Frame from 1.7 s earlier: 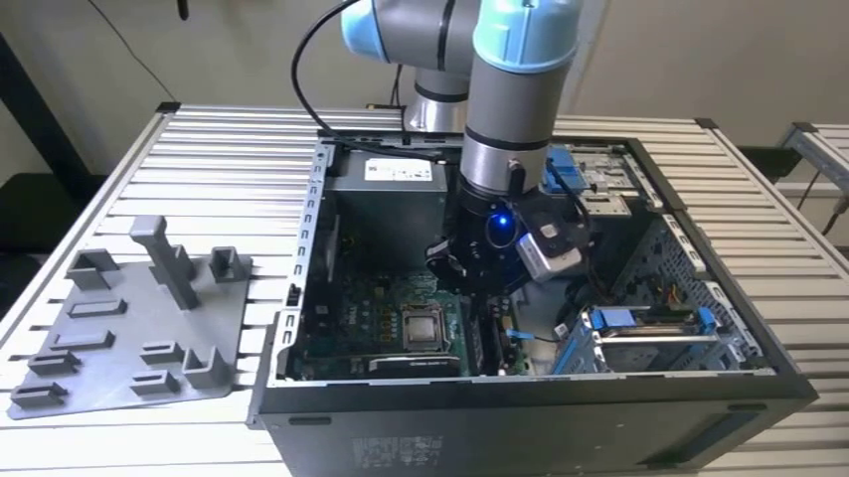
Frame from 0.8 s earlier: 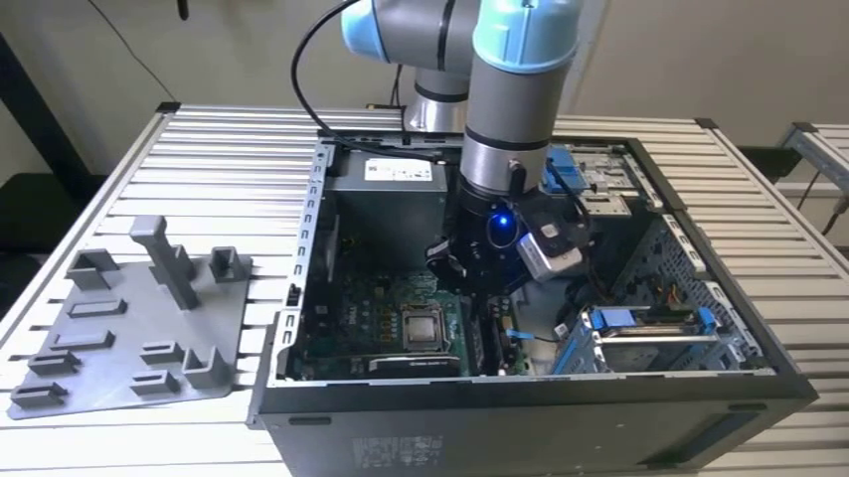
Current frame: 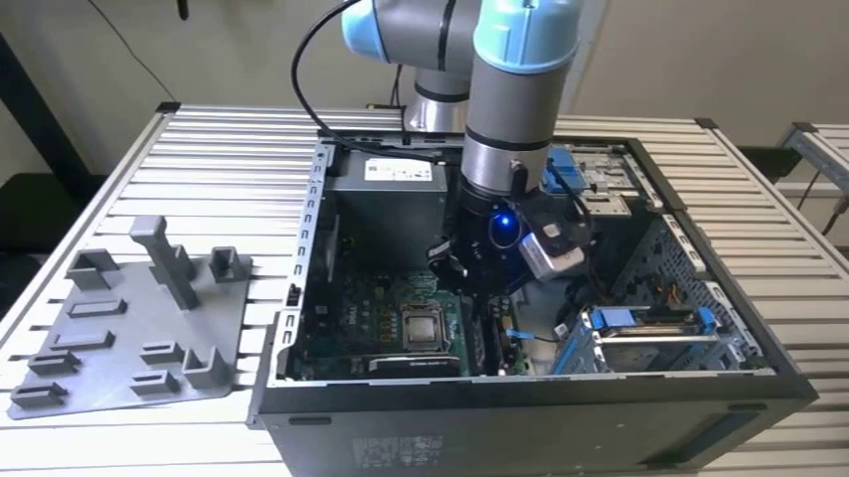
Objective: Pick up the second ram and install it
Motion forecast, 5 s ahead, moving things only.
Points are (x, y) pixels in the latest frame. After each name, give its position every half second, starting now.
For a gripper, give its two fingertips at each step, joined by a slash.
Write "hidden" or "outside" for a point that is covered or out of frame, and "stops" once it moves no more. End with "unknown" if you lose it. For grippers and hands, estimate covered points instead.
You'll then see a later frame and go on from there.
gripper: (481, 314)/(478, 315) (482, 314)/(478, 315) (481, 316)/(478, 316) (481, 316)/(477, 316) (484, 316)/(474, 316) (487, 306)/(476, 306) (488, 299)/(477, 299) (484, 299)/(481, 299) (482, 294)/(481, 295) (479, 285)/(479, 285) (480, 285)/(479, 285)

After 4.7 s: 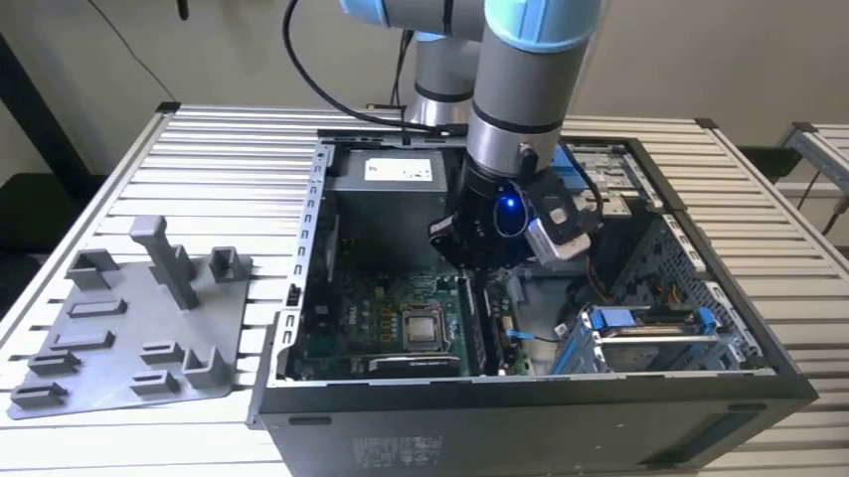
gripper: (479, 285)/(479, 285) (480, 285)/(480, 285) (479, 279)/(479, 279) (479, 278)/(478, 278) (478, 279)/(478, 280) (478, 281)/(477, 281) (477, 284)/(476, 284) (478, 296)/(478, 297) stops

